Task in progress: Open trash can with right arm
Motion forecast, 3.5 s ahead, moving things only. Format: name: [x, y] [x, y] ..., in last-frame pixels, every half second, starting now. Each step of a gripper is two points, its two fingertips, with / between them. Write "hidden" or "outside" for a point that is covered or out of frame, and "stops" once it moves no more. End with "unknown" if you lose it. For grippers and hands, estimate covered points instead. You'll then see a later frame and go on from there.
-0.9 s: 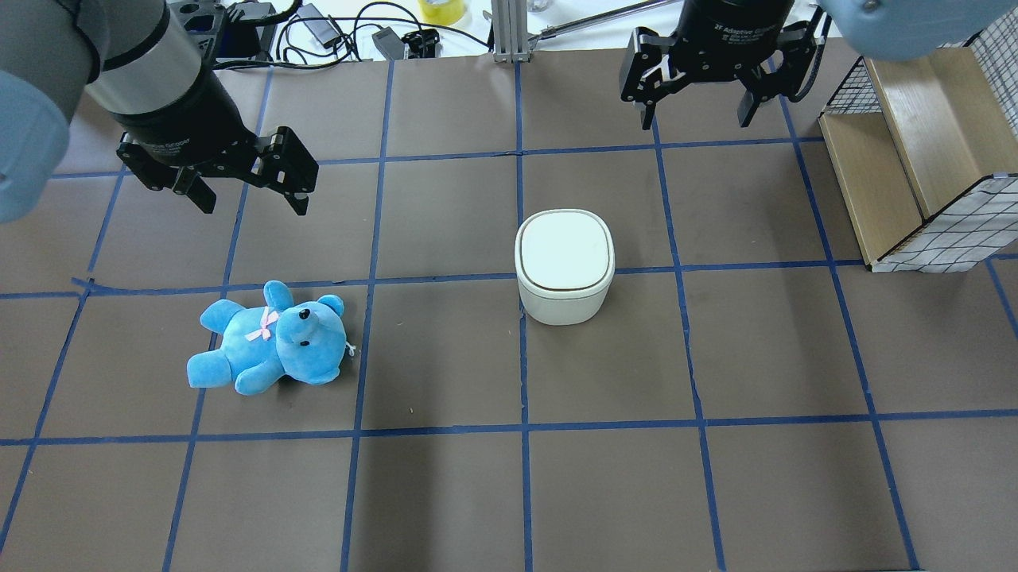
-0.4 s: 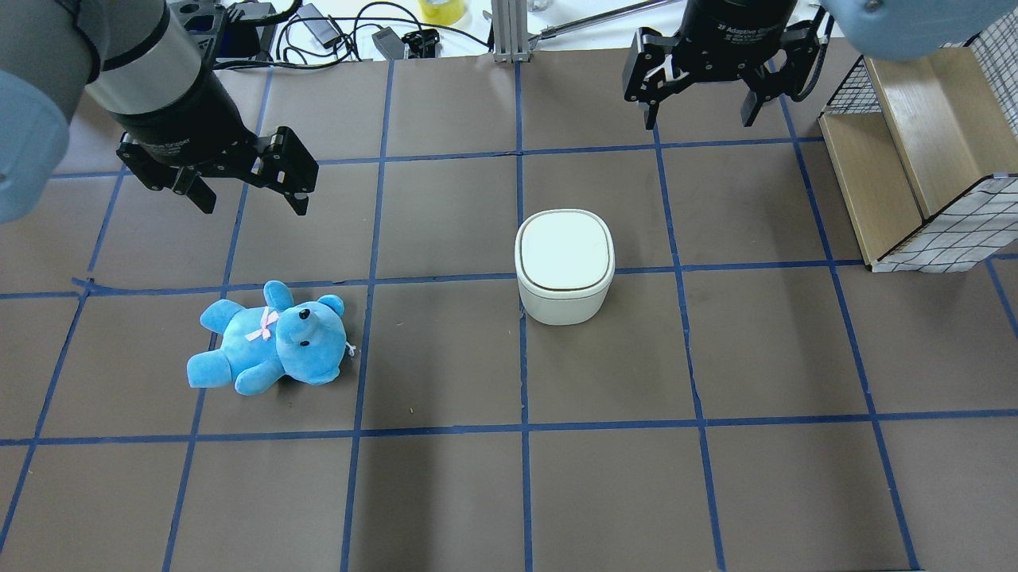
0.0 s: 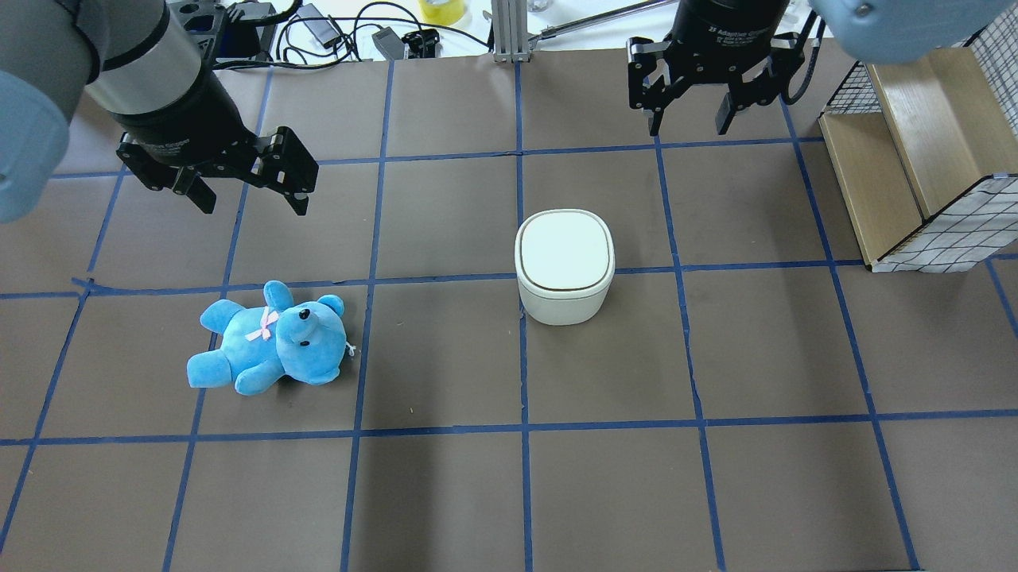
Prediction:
robot's right gripper: [651, 128]/[722, 127] [619, 167]/[623, 167] [594, 211]/[594, 211] [591, 237]/[591, 237] [588, 253]/[588, 253] [588, 205]/[604, 206] [583, 131]/[661, 135] [631, 112]/[721, 116]

